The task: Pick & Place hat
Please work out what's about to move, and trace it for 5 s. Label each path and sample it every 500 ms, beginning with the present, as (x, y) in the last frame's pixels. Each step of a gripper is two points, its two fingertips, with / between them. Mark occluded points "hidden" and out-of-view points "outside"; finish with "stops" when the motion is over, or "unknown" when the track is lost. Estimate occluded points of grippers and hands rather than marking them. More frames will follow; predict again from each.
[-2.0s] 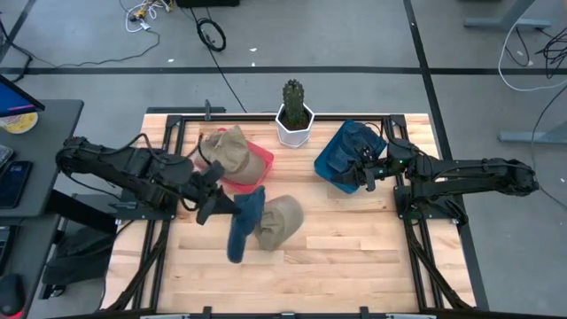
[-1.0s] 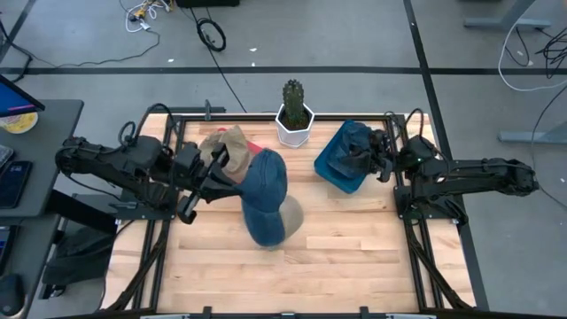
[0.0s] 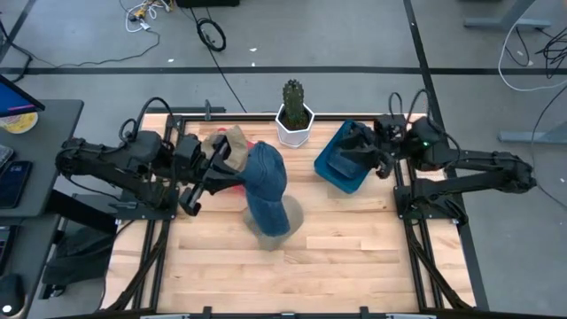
blue baseball cap: (267, 187) (268, 196) (262, 219) (271, 221) (271, 223) (271, 225) (270, 218) (268, 223) (269, 230) (273, 232) (280, 228)
robot's left gripper: (246, 180)/(246, 180) (250, 185)/(250, 186) (247, 197)/(247, 197) (260, 205)/(259, 205) stops
robot's right gripper: (342, 152)/(334, 143) (313, 163)/(305, 150) (307, 170)/(298, 153) (289, 179)/(279, 163) (290, 187)/(278, 171) (297, 205)/(282, 190) (284, 184)/(273, 167) (278, 195)/(266, 180) (287, 206)/(271, 195) (293, 209)/(292, 209) (306, 208)/(306, 208)

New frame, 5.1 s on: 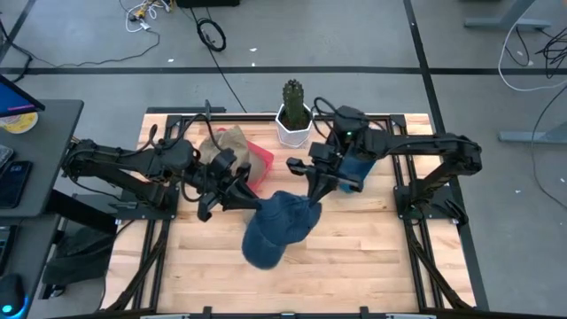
blue baseball cap: (281, 227) (307, 217) (326, 201) (340, 187) (349, 174) (356, 165) (359, 162) (361, 159) (362, 154) (362, 152) (356, 149)
robot's left gripper: (262, 204)/(261, 206) (268, 191)/(263, 200) (269, 187)/(267, 198) (267, 180)/(268, 191) stops
robot's right gripper: (310, 207)/(310, 207) (328, 201)/(328, 201) (342, 188)/(342, 188) (353, 171)/(353, 171) (360, 156)/(360, 156) (364, 151)/(364, 151) (365, 147)/(365, 147) (368, 142)/(368, 142) (371, 138)/(371, 138) (369, 137)/(369, 137) (360, 134)/(360, 134)

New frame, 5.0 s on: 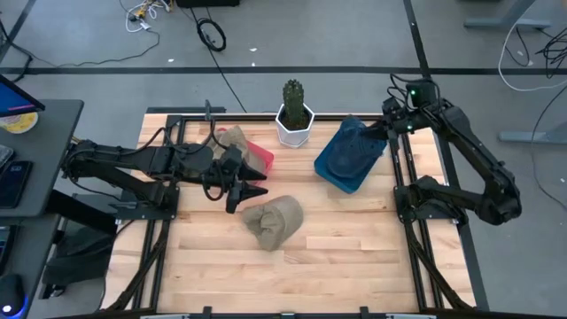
robot's right gripper: (360, 134)/(360, 134) (353, 139)/(353, 139) (354, 132)/(354, 132) (353, 136)/(353, 136) (353, 143)/(353, 143) (352, 145)/(352, 145) (351, 141)/(351, 141) (352, 143)/(352, 143) (357, 141)/(357, 141) (363, 136)/(363, 136) (366, 136)/(373, 131)

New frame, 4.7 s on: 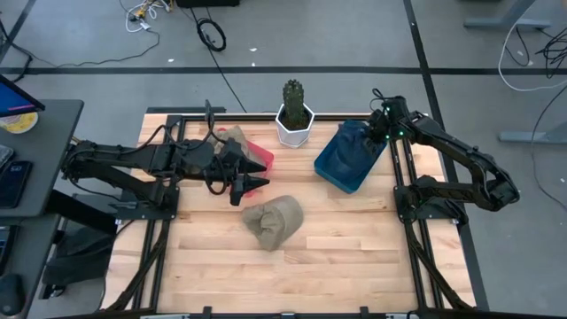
beige baseball cap: (275, 222) (275, 222) (275, 222) (275, 222) (275, 222) (275, 222) (275, 222) (276, 222) (276, 222) (272, 216) (264, 203)
robot's left gripper: (266, 170)/(269, 181) (266, 170)/(269, 181) (250, 187)/(258, 191) (233, 201)/(245, 200) (233, 227)/(247, 226) (238, 226)/(251, 225) (243, 221)/(256, 220) (251, 218)/(258, 218) (253, 225)/(253, 225) (259, 212)/(259, 212) (265, 205)/(265, 205)
robot's right gripper: (363, 137)/(364, 136) (367, 130)/(377, 123) (352, 135)/(358, 129) (340, 152)/(343, 144) (335, 162)/(336, 151) (335, 169)/(335, 158) (334, 170)/(334, 159) (332, 167)/(332, 157) stops

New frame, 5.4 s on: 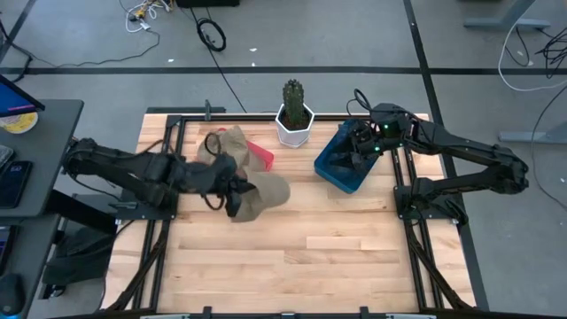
beige baseball cap: (258, 193) (249, 172) (245, 166) (237, 161) (236, 159) (252, 145) (255, 144) (259, 143) (265, 142) (276, 138) (278, 136)
robot's left gripper: (256, 186)/(256, 186) (245, 164)/(245, 164) (233, 152)/(233, 152) (227, 148)/(227, 148) (232, 151)/(232, 151) (235, 133)/(235, 133) (237, 126)/(237, 126) (246, 128)/(246, 128) (246, 117)/(246, 120) (217, 100)/(215, 113) (241, 123)/(238, 133)
robot's right gripper: (328, 163)/(329, 152) (322, 165)/(324, 155) (314, 171)/(316, 161) (313, 167)/(315, 158) (310, 163)/(312, 154) (304, 160)/(304, 150) (294, 158)/(291, 147) (283, 166)/(278, 157) (283, 165)/(282, 165) (297, 159)/(297, 158) (301, 158)/(300, 157)

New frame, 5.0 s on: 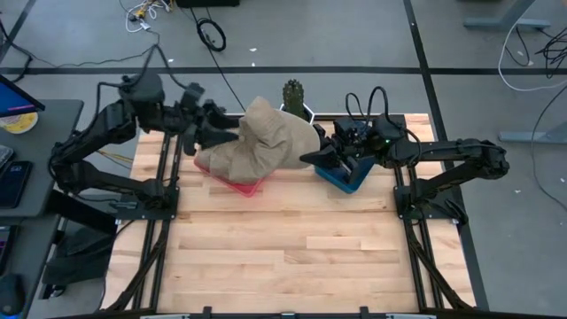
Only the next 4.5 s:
beige baseball cap: (278, 136) (276, 137) (274, 138) (273, 141) (268, 147) (259, 152) (249, 156) (243, 158) (238, 157) (235, 155)
robot's left gripper: (241, 123)/(238, 133) (251, 142)/(244, 154) (249, 144)/(246, 150) (247, 149)/(247, 151) (237, 153)/(238, 154) (229, 145)/(229, 146) (240, 140)/(240, 141) (244, 147)/(244, 148) (235, 147)/(236, 148) (238, 142)/(238, 143)
robot's right gripper: (301, 158)/(300, 157) (299, 157)/(299, 157) (297, 155)/(297, 154) (299, 158)/(296, 154) (307, 169)/(302, 159) stops

